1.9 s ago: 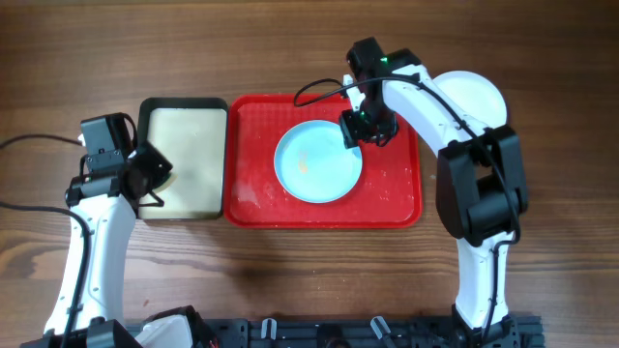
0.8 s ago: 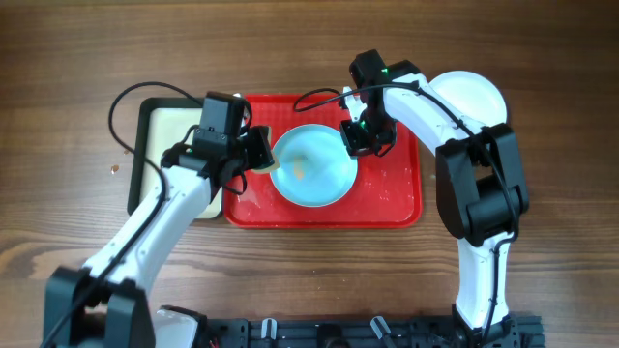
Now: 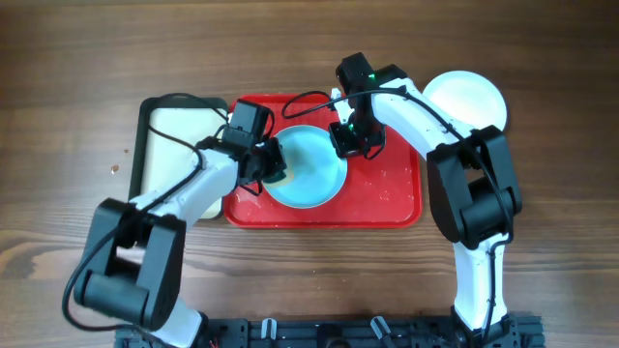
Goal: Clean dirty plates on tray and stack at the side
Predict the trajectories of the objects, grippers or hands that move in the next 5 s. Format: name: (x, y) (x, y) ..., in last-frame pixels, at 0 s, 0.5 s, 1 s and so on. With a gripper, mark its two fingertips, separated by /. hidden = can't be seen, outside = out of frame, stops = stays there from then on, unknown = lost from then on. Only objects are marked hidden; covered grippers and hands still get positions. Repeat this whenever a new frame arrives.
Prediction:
light blue plate: (304, 166) (306, 165) (306, 162) (306, 160) (306, 161) (304, 164) (304, 164) (302, 160) (288, 124) (264, 95) (224, 75)
green and yellow sponge: (275, 166) (295, 165) (292, 163) (289, 160) (302, 163) (267, 155) (214, 164) (180, 186) (178, 182) stops
robot's left gripper: (272, 166)/(272, 166) (297, 161)/(297, 161) (294, 141)/(294, 141) (280, 167)/(280, 167) (305, 163)/(305, 163) (282, 150)/(282, 150) (185, 161)/(185, 161) (165, 184)/(185, 177) (121, 149)/(170, 129) stops
robot's right gripper: (342, 157)/(342, 156) (344, 156)/(344, 156) (343, 156)/(343, 156) (343, 156)/(343, 156) (345, 155)/(345, 155) (343, 156)/(344, 156) (342, 156)/(343, 155) (339, 156)/(345, 155) (340, 150)/(340, 150) (276, 82)/(276, 82) (214, 44)/(214, 43)

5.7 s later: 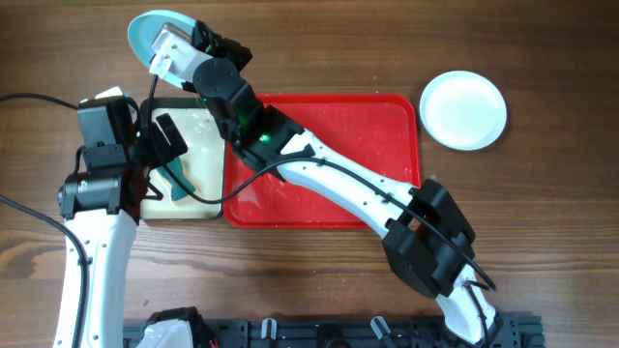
light blue plate: (168, 47) (218, 102) (401, 83) (474, 102) (464, 109) stops
robot's right gripper: (199, 25)/(200, 25) (256, 74)/(257, 74) (465, 86)/(466, 86) (513, 101)/(526, 110) (486, 90)/(531, 105) (497, 42)/(544, 53) (553, 52)/outside (520, 212)/outside (445, 180)/(514, 160) (422, 188)/(473, 171) (422, 188)/(473, 171)

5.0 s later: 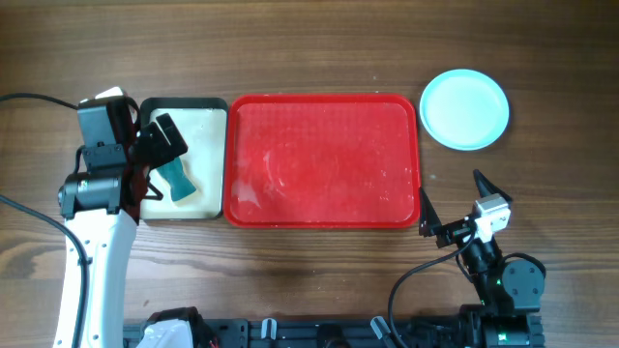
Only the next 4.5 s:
robot's left gripper: (122, 150)/(170, 129) (107, 146)/(160, 124) (74, 242)/(142, 217) (86, 228)/(144, 205) (112, 171)/(166, 166) (141, 183)/(186, 172) (144, 191)/(195, 183) stops

